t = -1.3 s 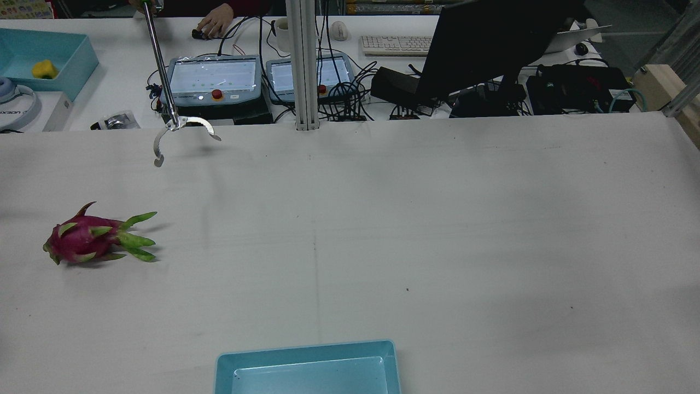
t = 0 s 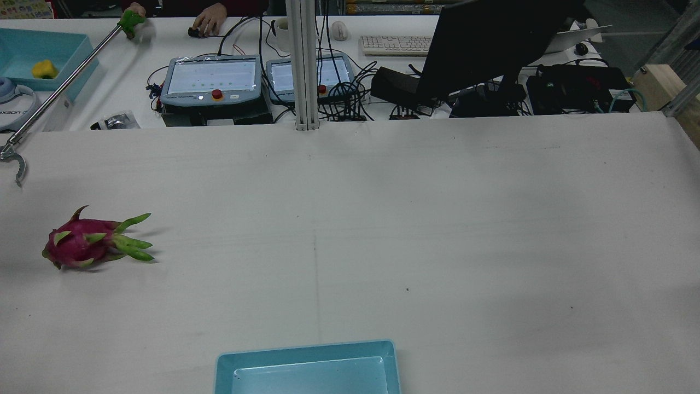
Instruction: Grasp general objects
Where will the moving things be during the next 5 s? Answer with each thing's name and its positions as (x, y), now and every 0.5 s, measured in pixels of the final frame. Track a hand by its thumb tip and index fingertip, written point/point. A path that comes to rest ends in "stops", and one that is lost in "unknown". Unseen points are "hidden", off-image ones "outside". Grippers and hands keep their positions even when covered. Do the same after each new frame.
white five-fingered robot hand: outside outside (34, 269)/(60, 170) (68, 274)/(89, 181) (81, 269)/(95, 183) (83, 266)/(94, 179) (91, 271)/(102, 185) (103, 272)/(114, 188) (110, 274)/(119, 191) (113, 279)/(115, 199) (117, 275)/(108, 207)

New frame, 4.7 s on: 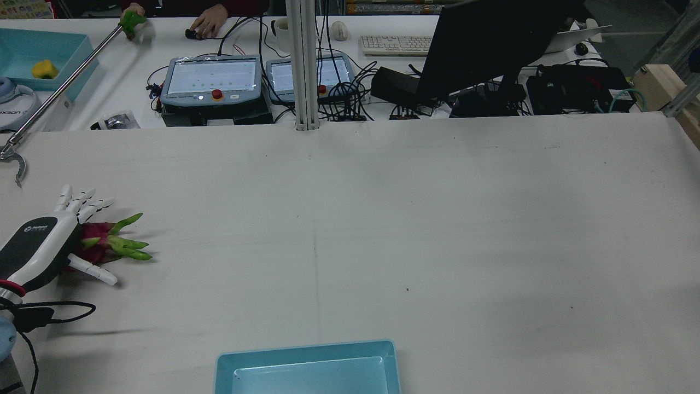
pink dragon fruit: (90, 243) (90, 244) (91, 245) (91, 239) (109, 222) (166, 232) (214, 238) (269, 245) (295, 288) (315, 340) (327, 370)
white five-fingered robot hand: (115, 281)/(112, 202) (118, 270)/(105, 210) (121, 259)/(99, 218) (116, 236)/(100, 218) (135, 216)/(118, 198) (191, 225)/(178, 205) (237, 224)/(225, 205) (294, 229)/(281, 207) (323, 277)/(319, 247) (340, 335)/(349, 301) (328, 377)/(362, 337)

